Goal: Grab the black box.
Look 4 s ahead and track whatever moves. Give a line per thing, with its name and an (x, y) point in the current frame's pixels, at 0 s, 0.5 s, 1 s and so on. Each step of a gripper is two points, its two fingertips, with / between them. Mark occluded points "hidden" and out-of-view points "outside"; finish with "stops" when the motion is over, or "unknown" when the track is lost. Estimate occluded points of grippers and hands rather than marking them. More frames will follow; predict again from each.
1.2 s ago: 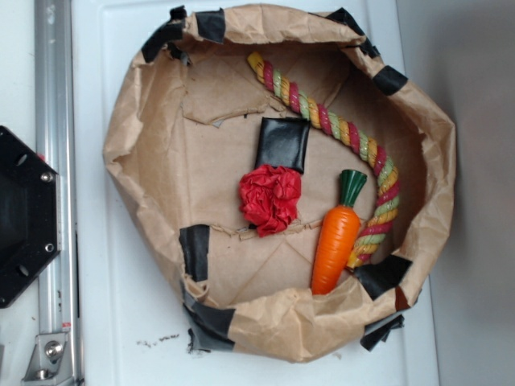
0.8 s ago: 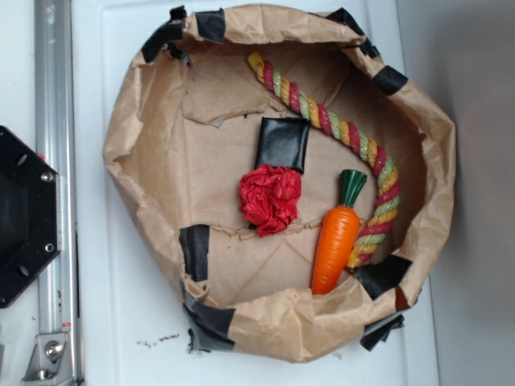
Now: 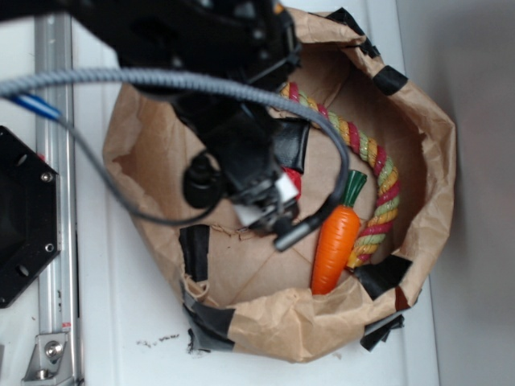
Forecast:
black box: (282, 145) hidden (282, 145) (282, 145) (282, 145) (282, 145) hidden hidden (307, 183)
red crumpled paper: (270, 199) (270, 199) (270, 199) (270, 199) (270, 199) (269, 200) (262, 203) stops
orange toy carrot: (337, 237) (337, 237) (337, 237) (337, 237) (337, 237) (337, 237) (334, 237) (328, 240) (324, 241)
black robot gripper: (275, 225)/(203, 145) (290, 203)/(212, 132) (308, 181)/(222, 122) (319, 172)/(232, 124) (319, 168)/(235, 128) (316, 164)/(233, 131) (323, 176)/(242, 148) (334, 186)/(256, 158) (341, 193)/(264, 163)

